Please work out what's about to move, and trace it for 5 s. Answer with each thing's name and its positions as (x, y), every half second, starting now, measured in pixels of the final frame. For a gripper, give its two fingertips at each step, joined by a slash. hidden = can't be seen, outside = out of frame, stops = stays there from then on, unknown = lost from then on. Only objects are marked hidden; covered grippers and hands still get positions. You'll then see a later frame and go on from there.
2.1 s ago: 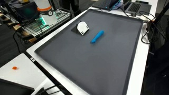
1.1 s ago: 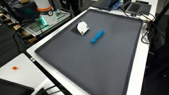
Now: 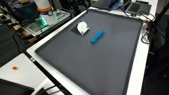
white dough scraper: (83, 28) (83, 28) (83, 28) (83, 28) (83, 28) (83, 28) (84, 27) (84, 27) (85, 27) (86, 21) (92, 15)
gripper: (75, 14)/(86, 13) (75, 14)/(86, 13) (76, 17)/(86, 17) (76, 19)/(86, 21) (78, 22)/(88, 24) (81, 25)/(90, 26) (83, 26)/(90, 27) (85, 28)/(88, 28) (87, 28)/(87, 28) (86, 22)/(87, 22) (92, 15)/(92, 15)

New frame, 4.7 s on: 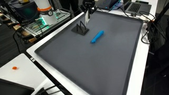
white dough scraper: (87, 17) (95, 13) (99, 16) (102, 18) (102, 18) (102, 20) (104, 24) (105, 28) (105, 29) (104, 30) (104, 31)
gripper: (88, 18)/(89, 18) (94, 14)/(94, 14) (99, 16)/(99, 16) (100, 20)/(100, 19) (100, 20)/(100, 19) (100, 22)/(100, 21) (101, 26)/(101, 26) (102, 29)/(103, 29) (103, 30)/(103, 30) (102, 31)/(102, 31) (101, 32)/(101, 32)

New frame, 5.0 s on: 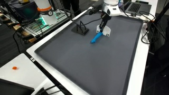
white dough scraper: (104, 31) (103, 31) (102, 30) (102, 28) (104, 27) (102, 28) (100, 30) (99, 30) stops
gripper: (101, 32)/(101, 32) (101, 32)/(101, 32) (100, 31)/(100, 31) (100, 29)/(100, 29) (101, 28)/(102, 28) (100, 30)/(100, 29) (98, 31)/(98, 31) (97, 32)/(97, 31) stops

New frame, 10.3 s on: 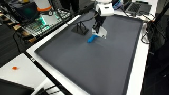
white dough scraper: (99, 32) (98, 33) (95, 35) (93, 35) (93, 36) (93, 35) (93, 35) (93, 35) stops
gripper: (97, 33)/(97, 33) (95, 34)/(95, 34) (92, 36)/(93, 36) (91, 36)/(91, 36) (91, 37)/(91, 36) (91, 36)/(91, 36) (91, 36)/(91, 36) (92, 35)/(92, 35) (91, 36)/(91, 36) (90, 37)/(90, 37) (90, 37)/(90, 37)

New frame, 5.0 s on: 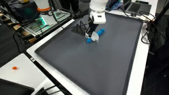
white dough scraper: (92, 36) (93, 33) (93, 27) (90, 23) (88, 23) (86, 23) (85, 24) (85, 26) (85, 28) stops
gripper: (90, 37)/(90, 37) (91, 35)/(91, 35) (92, 27)/(92, 27) (88, 22)/(88, 22) (86, 20)/(86, 20) (85, 22)/(86, 22) (86, 24)/(86, 24) (86, 26)/(86, 26) stops

